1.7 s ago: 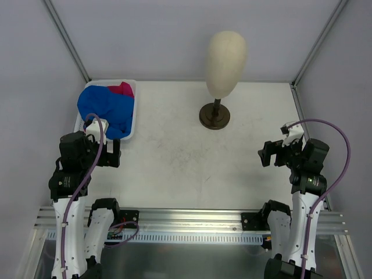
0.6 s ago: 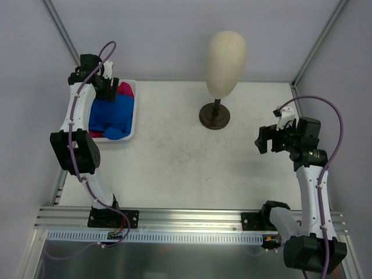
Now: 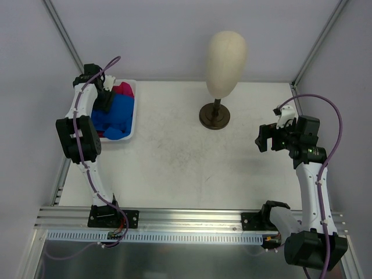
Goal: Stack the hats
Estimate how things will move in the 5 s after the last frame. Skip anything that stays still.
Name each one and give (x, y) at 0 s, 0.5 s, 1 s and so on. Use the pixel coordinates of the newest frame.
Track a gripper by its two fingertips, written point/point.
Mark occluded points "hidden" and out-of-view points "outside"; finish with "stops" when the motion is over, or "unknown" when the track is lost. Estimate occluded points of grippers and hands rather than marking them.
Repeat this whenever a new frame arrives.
blue baseball cap: (105, 105) (107, 97) (108, 89) (125, 90) (141, 98) (155, 105) (165, 108) (179, 146) (180, 157) (178, 147) (175, 134)
robot's left gripper: (97, 110)/(107, 113) (103, 113)/(104, 113) (99, 78)/(99, 78) (124, 78)/(124, 78) (135, 79)/(135, 79) (149, 89)/(149, 89) (139, 81)/(147, 88) (143, 110)/(153, 131) (162, 127)/(166, 146) (176, 139)/(176, 140) (164, 119)/(165, 120)
robot's right gripper: (256, 141)/(275, 136) (256, 140)/(276, 135) (250, 133)/(269, 124) (221, 128)/(237, 105) (180, 145)/(189, 120) (169, 123)/(177, 106) (187, 112)/(187, 112) (192, 136)/(192, 136) (192, 142)/(192, 142) (187, 140)/(189, 134) (202, 117)/(214, 101)

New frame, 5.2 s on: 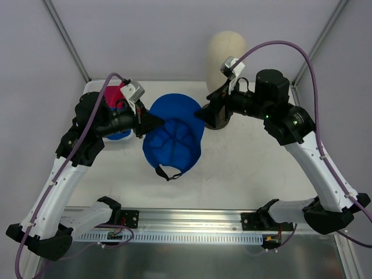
blue baseball cap: (174, 134) (179, 131) (198, 37) (221, 17) (229, 20) (225, 36) (225, 47) (226, 55) (226, 59) stops
robot's left gripper: (164, 119)/(165, 120) (167, 119)/(168, 121) (141, 92)/(157, 101) (139, 96)/(155, 106) (140, 99)/(155, 108) (140, 96)/(155, 106) (141, 96)/(156, 106) (143, 96)/(158, 104) (141, 96)/(157, 103) (140, 98)/(156, 104) (129, 98)/(149, 103)
robot's right gripper: (195, 113)/(207, 98) (191, 111)/(191, 111) (222, 23)/(222, 23) outside (249, 18)/(249, 18) (242, 41)/(242, 41) (241, 55)/(241, 55) (237, 70)/(237, 70) (227, 82)/(231, 76) (222, 88)/(233, 70) (228, 104)/(241, 82)

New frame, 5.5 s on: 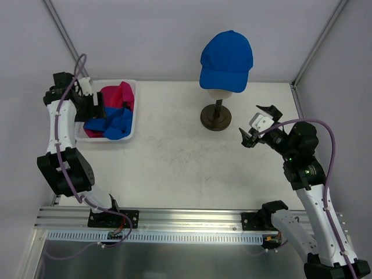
blue baseball cap: (110, 123) (110, 123) (110, 123) (110, 121) (112, 112) (145, 114) (163, 113) (166, 108) (175, 83) (194, 36) (220, 1)
robot's left gripper: (89, 120)/(107, 118) (86, 131)/(99, 118) (90, 133)/(97, 123) (91, 127)/(94, 122) (94, 112)/(95, 111) (117, 72)/(118, 72) (147, 102)/(148, 103) (147, 94)/(148, 95) (147, 91)/(149, 95) (141, 97)/(156, 118) (189, 103)/(192, 113)
robot's right gripper: (240, 127)/(256, 107) (242, 129)/(260, 109) (244, 130)/(262, 110) (242, 129)/(259, 110) (243, 123)/(262, 103) (242, 96)/(266, 76) (208, 117)/(221, 90) (185, 114)/(199, 87) (189, 88)/(189, 88) (198, 33)/(198, 33) outside

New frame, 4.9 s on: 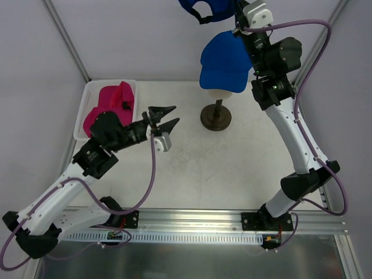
blue baseball cap: (208, 2) (239, 4) (226, 20) (229, 29) (228, 37) (228, 45) (226, 48) (224, 48) (225, 49) (226, 52) (226, 53)
robot's left gripper: (176, 107)/(179, 118) (207, 108)/(208, 120) (216, 100)/(219, 113) (220, 100)/(222, 114) (222, 97)/(224, 111) (225, 91)/(228, 105) (227, 91)/(230, 103) (222, 111)/(223, 120) (216, 96)/(218, 104) (214, 88)/(217, 96) (208, 97)/(211, 105)
robot's right gripper: outside outside (239, 27)/(239, 27) (243, 35)/(243, 35) (242, 47)/(242, 47) (246, 56)/(246, 56) (241, 61)/(241, 61) (239, 57)/(239, 57) (244, 61)/(244, 61) (242, 66)/(242, 66) (242, 68)/(242, 68)

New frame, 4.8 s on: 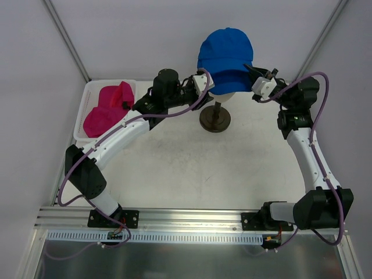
blue baseball cap: (226, 52) (225, 55) (225, 59) (223, 61) (223, 64) (223, 67) stops
pink baseball cap: (108, 119) (108, 119) (108, 119) (108, 119) (108, 119) (108, 119) (108, 119) (108, 119) (108, 119) (108, 117) (108, 108)
robot's left gripper: (210, 91)/(213, 98) (208, 98)/(211, 105) (203, 107)/(207, 115) (197, 113)/(200, 121) (196, 113)/(201, 122) (188, 112)/(193, 121) (126, 85)/(136, 88) (107, 96)/(115, 97) (106, 110)/(115, 112) (110, 121)/(118, 121) (113, 113)/(113, 113)
robot's right gripper: (243, 66)/(243, 66) (241, 73)/(241, 73) (241, 78)/(241, 78) (238, 84)/(238, 84) (236, 95)/(239, 87) (236, 111)/(243, 90) (250, 99)/(268, 81) (251, 112)/(270, 99) (250, 115)/(269, 103) stops

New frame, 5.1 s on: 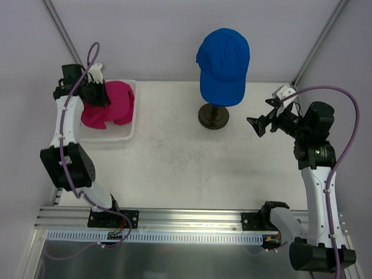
pink baseball cap: (108, 106) (145, 102) (175, 142) (194, 157) (219, 103) hidden (227, 12) (223, 21) (224, 28) (228, 30) (227, 41)
robot's left gripper: (110, 102)/(110, 102) (151, 104)/(151, 105) (187, 154)/(187, 154) (193, 160)/(193, 161) (175, 134)/(179, 151) (188, 131)/(188, 153) (213, 124)/(210, 146) (222, 118)/(221, 140) (223, 111)/(224, 133) stops
robot's right gripper: (248, 118)/(266, 101) (231, 124)/(245, 98) (211, 155)/(212, 130) (207, 156)/(207, 156) (218, 113)/(218, 113) outside (246, 1)/(246, 1) (237, 24)/(237, 24) (236, 47)/(236, 47) (239, 40)/(239, 40) (237, 58)/(237, 58)

